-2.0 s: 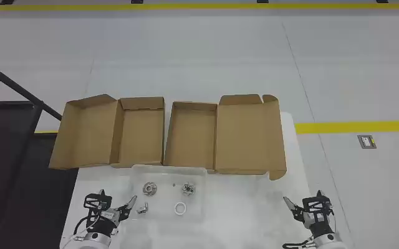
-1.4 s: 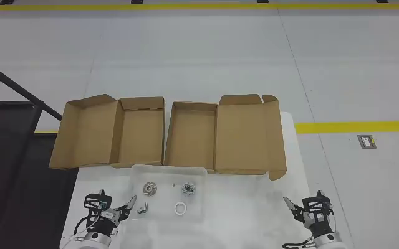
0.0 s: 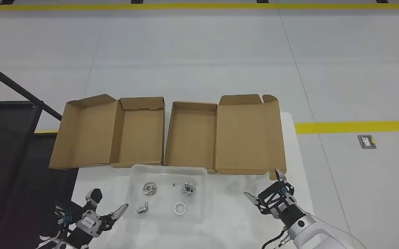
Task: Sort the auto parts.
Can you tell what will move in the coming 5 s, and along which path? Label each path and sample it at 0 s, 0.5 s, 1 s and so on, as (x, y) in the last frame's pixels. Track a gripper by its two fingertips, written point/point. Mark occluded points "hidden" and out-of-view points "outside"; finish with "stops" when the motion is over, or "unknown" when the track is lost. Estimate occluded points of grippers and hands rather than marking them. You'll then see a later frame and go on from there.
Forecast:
robot's left gripper: (97, 190)/(129, 209) (97, 190)/(130, 209) (101, 192)/(133, 214) (101, 192)/(133, 214) (101, 192)/(133, 214) (101, 192)/(133, 214) (101, 192)/(133, 214) (101, 192)/(133, 214) (101, 192)/(133, 214) (100, 191)/(132, 212) (90, 185)/(123, 201)
robot's right gripper: (244, 196)/(279, 170) (239, 199)/(273, 170) (210, 209)/(231, 169) (200, 210)/(217, 168) (193, 211)/(202, 167) (179, 205)/(183, 162) (173, 204)/(177, 160) (172, 205)/(175, 161) (172, 201)/(176, 158) (174, 204)/(176, 163) (181, 207)/(183, 169)

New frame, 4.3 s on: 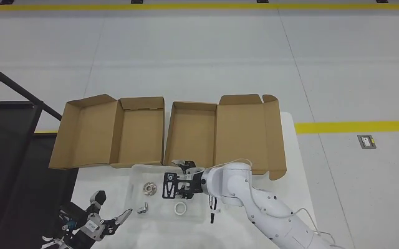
ribbed metal cylinder: (188, 189) (188, 189) (188, 189) (188, 189) (184, 180) (179, 171) (174, 162) (175, 157) (176, 144) (179, 136) (185, 141)
robot's left gripper: (101, 192)/(133, 214) (90, 185)/(123, 201) stops
robot's right gripper: (173, 201)/(177, 159) (179, 210)/(179, 170) (183, 207)/(185, 170) (185, 206)/(187, 173) (184, 202)/(187, 176) (177, 198)/(177, 183) (170, 174)/(171, 157) (169, 170)/(172, 153) (172, 149)/(177, 133) (174, 139)/(180, 125) (191, 147)/(198, 136)

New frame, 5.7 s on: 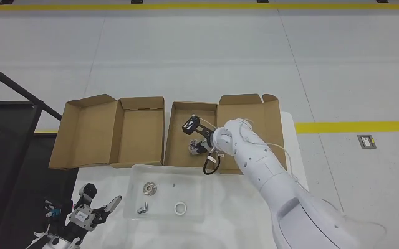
robot's right gripper: (191, 155)/(208, 134) (188, 152)/(205, 131) (172, 158)/(183, 128) (167, 192)/(164, 152) (170, 199)/(165, 159) (167, 207)/(163, 170) (172, 206)/(170, 188) (178, 210)/(177, 197) (180, 210)/(181, 197) (181, 209)/(182, 199) (180, 205)/(180, 203)

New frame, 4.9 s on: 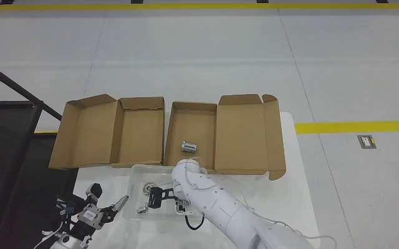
white ring: (180, 209) (172, 201) (158, 186) hidden hidden hidden hidden hidden hidden (206, 136) (206, 136)
robot's left gripper: (96, 185)/(130, 200) (96, 185)/(130, 200) (96, 185)/(130, 200) (96, 185)/(130, 200) (96, 185)/(130, 200) (96, 185)/(130, 200) (96, 185)/(130, 200) (96, 185)/(130, 200) (102, 184)/(136, 205) (123, 190)/(148, 228) (129, 193)/(150, 232)
robot's right gripper: (181, 208)/(181, 201) (171, 196)/(171, 196) (156, 188)/(156, 188) (162, 166)/(162, 166) (176, 157)/(176, 157) (200, 128)/(201, 128) (206, 139)/(207, 138) (198, 137)/(208, 126) (176, 128)/(201, 107) (186, 153)/(222, 126) (187, 153)/(223, 126)

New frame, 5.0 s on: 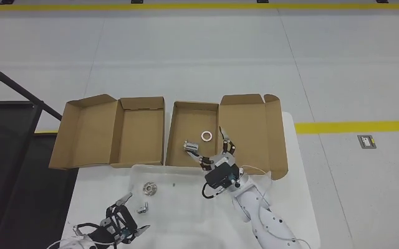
round metal flange: (150, 189) (150, 189) (150, 189) (150, 189) (150, 189) (150, 189) (150, 189) (150, 189) (150, 189) (151, 187) (150, 175)
robot's left gripper: (129, 193)/(150, 232) (148, 185)/(159, 226) (149, 178)/(163, 217) (146, 176)/(164, 207) (143, 177)/(159, 200) (148, 181)/(158, 193) (147, 181)/(157, 193) (146, 182)/(156, 193) (148, 183)/(155, 190) (153, 184)/(157, 189) (150, 170)/(155, 176)
robot's right gripper: (187, 153)/(223, 126) (224, 169)/(269, 142) (229, 167)/(274, 143) stops

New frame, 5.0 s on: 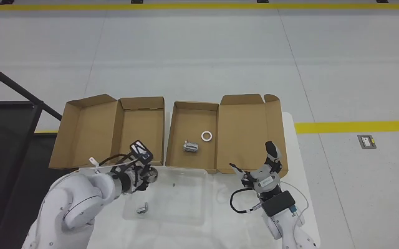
round metal flange: (150, 175) (150, 172) (147, 155) (143, 137) (144, 135) (145, 138) stops
robot's left gripper: (150, 170)/(155, 176) (150, 166)/(155, 173) (139, 125)/(145, 127) (140, 129)/(146, 130) (141, 132)/(152, 136) (138, 122)/(156, 129) (140, 136)/(157, 155) (140, 157)/(156, 194) (147, 165)/(156, 203) (152, 175)/(150, 204) (153, 173)/(147, 211)

